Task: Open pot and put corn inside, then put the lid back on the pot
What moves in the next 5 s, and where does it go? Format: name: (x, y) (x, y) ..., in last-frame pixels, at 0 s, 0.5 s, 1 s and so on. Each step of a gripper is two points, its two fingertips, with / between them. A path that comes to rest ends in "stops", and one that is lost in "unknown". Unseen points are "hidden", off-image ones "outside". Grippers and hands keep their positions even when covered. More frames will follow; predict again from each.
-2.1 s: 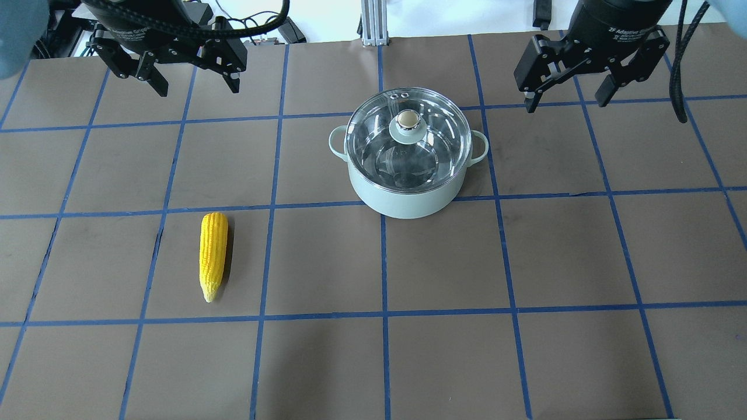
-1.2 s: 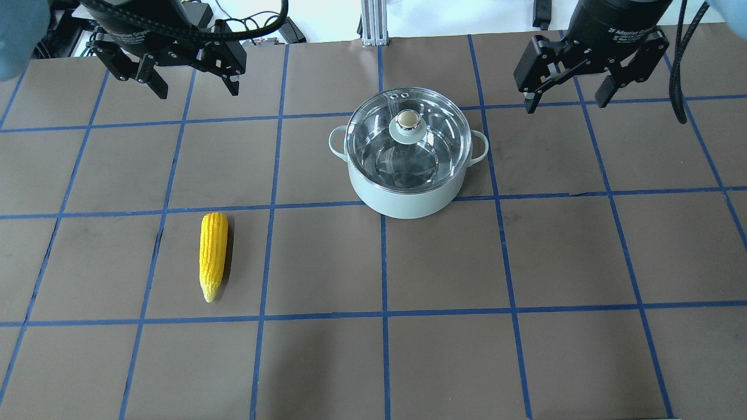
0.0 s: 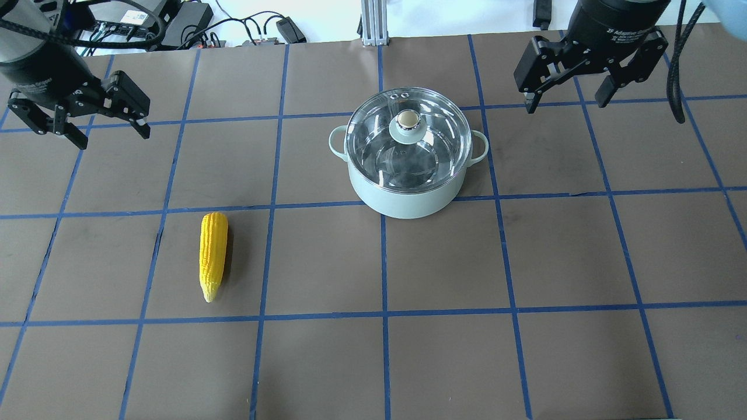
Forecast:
yellow corn cob: (212, 255) (212, 255) (212, 255) (212, 255) (212, 255) (212, 255) (210, 257) (204, 260) (204, 262) (206, 260) (238, 231)
glass pot lid with knob: (409, 140) (409, 140) (409, 140) (409, 140) (409, 140) (409, 140) (409, 140) (409, 140) (410, 137) (425, 131) (467, 137)
robot's left gripper: (89, 144)/(147, 134) (115, 182)/(166, 172) (144, 204)/(190, 195) (186, 221)/(228, 216) (196, 232)/(236, 227) (202, 232)/(235, 229) (209, 230)/(225, 229) (205, 233)/(219, 231) (203, 234)/(217, 233) (205, 234)/(219, 232) (228, 197)/(244, 196)
robot's right gripper: (532, 108)/(597, 102) (531, 107)/(596, 102) (525, 103)/(588, 97) (512, 95)/(570, 90) (428, 94)/(480, 94) (393, 114)/(440, 116) (389, 115)/(435, 117) (395, 116)/(429, 118) (400, 115)/(423, 116) (411, 105)/(436, 105) (464, 118)/(494, 115)

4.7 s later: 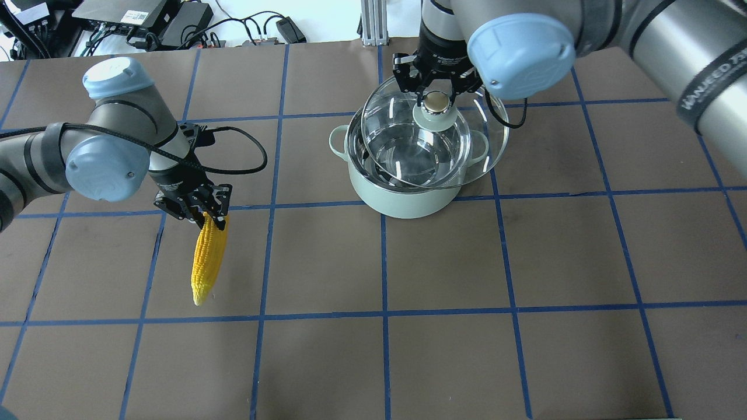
yellow corn cob: (208, 258) (261, 211) (328, 181) (368, 156) (387, 132) (393, 122) (395, 116) (400, 122) (412, 143) (419, 152) (419, 152)
glass pot lid with knob: (434, 128) (492, 143) (524, 150) (527, 149) (527, 150) (526, 150) (525, 150) (525, 149) (525, 147) (500, 128) (459, 119)
robot's left gripper: (212, 222)/(227, 221) (245, 176)/(261, 174) (326, 154)/(343, 153) (367, 132)/(383, 130) (382, 102)/(398, 100) (387, 96)/(402, 94) (390, 88)/(404, 85) (382, 88)/(408, 84) (369, 82)/(414, 74) (319, 54)/(368, 43) (211, 44)/(271, 40)
robot's right gripper: (432, 102)/(460, 102) (488, 122)/(519, 118) (507, 120)/(538, 117) (507, 119)/(539, 116) (510, 120)/(541, 117) (508, 121)/(540, 117) (508, 120)/(539, 117) (508, 120)/(540, 116) (508, 120)/(539, 116) (501, 102)/(532, 99) (423, 87)/(449, 88)

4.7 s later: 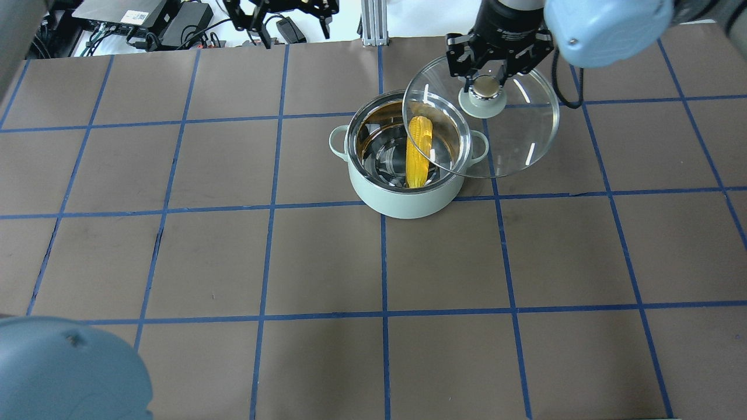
glass pot lid with knob: (481, 114) (443, 123) (406, 132) (407, 139) stops
robot's left gripper: (275, 45)/(328, 36) (189, 55)/(250, 53) (186, 98)/(247, 97) (196, 118)/(254, 119) (198, 122)/(255, 123) stops
robot's right gripper: (475, 89)/(504, 87) (401, 94)/(426, 94) (395, 107)/(419, 107) (398, 117)/(421, 118) (399, 120)/(422, 121) (398, 119)/(421, 119) (398, 118)/(421, 118) (399, 119)/(421, 119) (399, 121)/(426, 122) (389, 116)/(435, 118) (395, 111)/(446, 113)

